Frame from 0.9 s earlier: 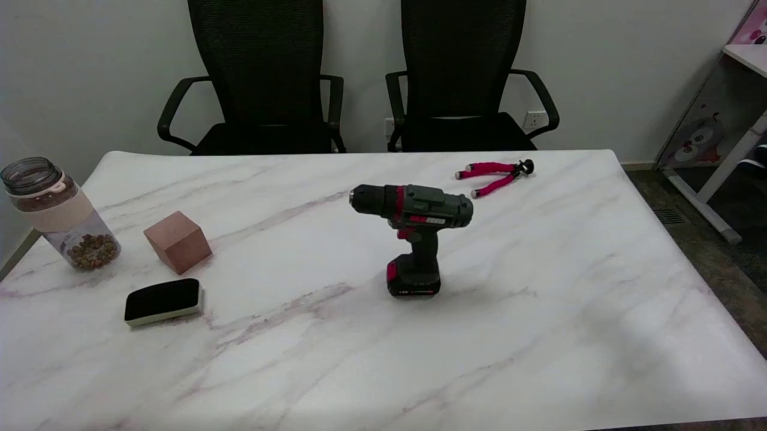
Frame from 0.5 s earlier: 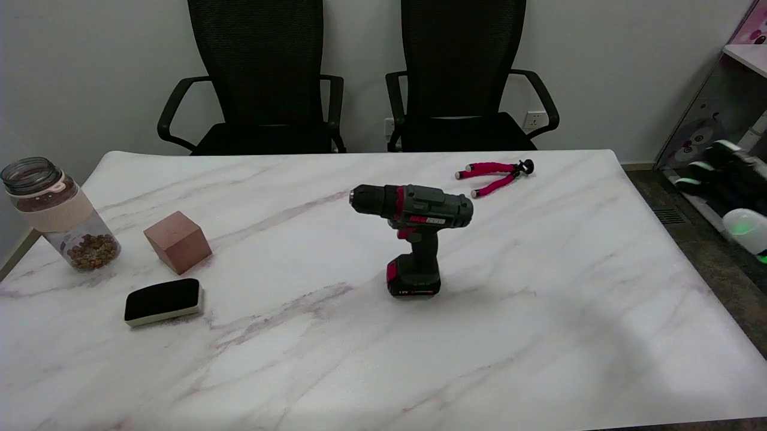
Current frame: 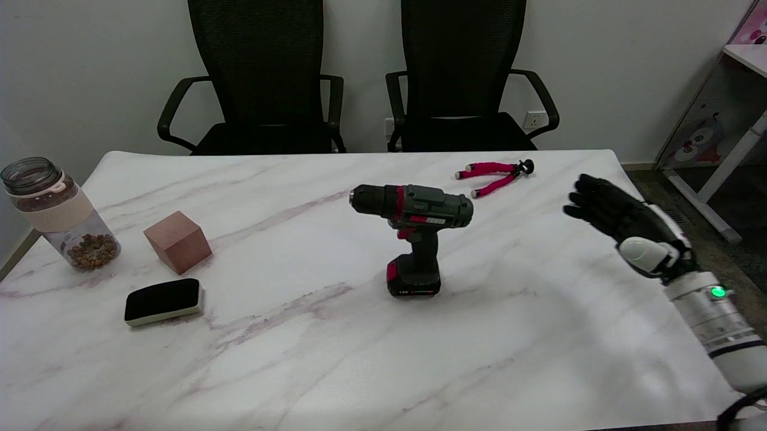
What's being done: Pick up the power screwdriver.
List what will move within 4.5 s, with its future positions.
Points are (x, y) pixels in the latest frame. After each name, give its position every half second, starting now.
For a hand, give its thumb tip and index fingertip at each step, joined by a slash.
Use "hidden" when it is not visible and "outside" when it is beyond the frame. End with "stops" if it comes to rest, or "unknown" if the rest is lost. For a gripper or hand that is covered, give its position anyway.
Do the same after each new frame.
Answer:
dark green and red power screwdriver: (413, 232) (413, 232) (413, 232) (410, 234) (404, 236) (401, 236) (407, 233) (417, 229) (424, 205) (430, 181)
black and white robot hand: (622, 248)/(582, 178) (537, 253)/(495, 188) (486, 253)/(447, 196) (448, 253)/(417, 206) (418, 250)/(399, 217) (395, 242)/(386, 228) (393, 238)/(389, 224) (397, 231)/(400, 218) (398, 207)/(406, 193) (400, 182)/(411, 169)

